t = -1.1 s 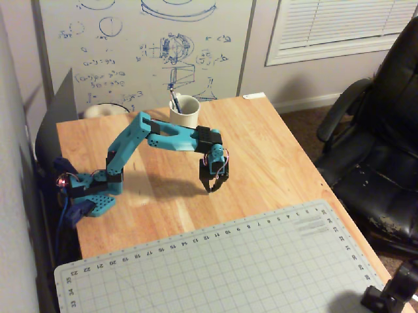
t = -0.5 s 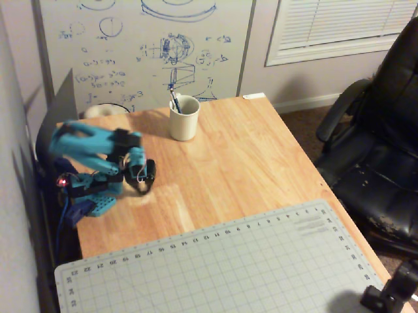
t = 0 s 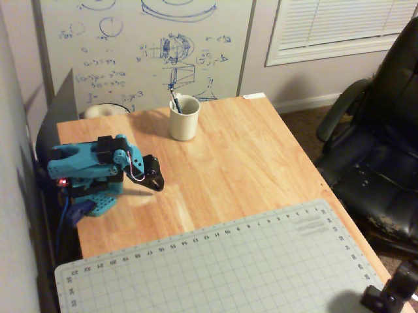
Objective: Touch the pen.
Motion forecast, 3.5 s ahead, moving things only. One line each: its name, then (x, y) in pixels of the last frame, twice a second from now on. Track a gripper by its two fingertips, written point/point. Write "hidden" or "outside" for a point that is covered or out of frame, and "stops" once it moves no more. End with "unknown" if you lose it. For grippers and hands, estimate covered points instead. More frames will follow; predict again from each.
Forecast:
robot gripper: (160, 191)/(162, 189) (159, 191)/(161, 189) (167, 167)/(168, 164) (167, 128)/(169, 124) (170, 107)/(173, 103) (173, 95)/(176, 92) stops

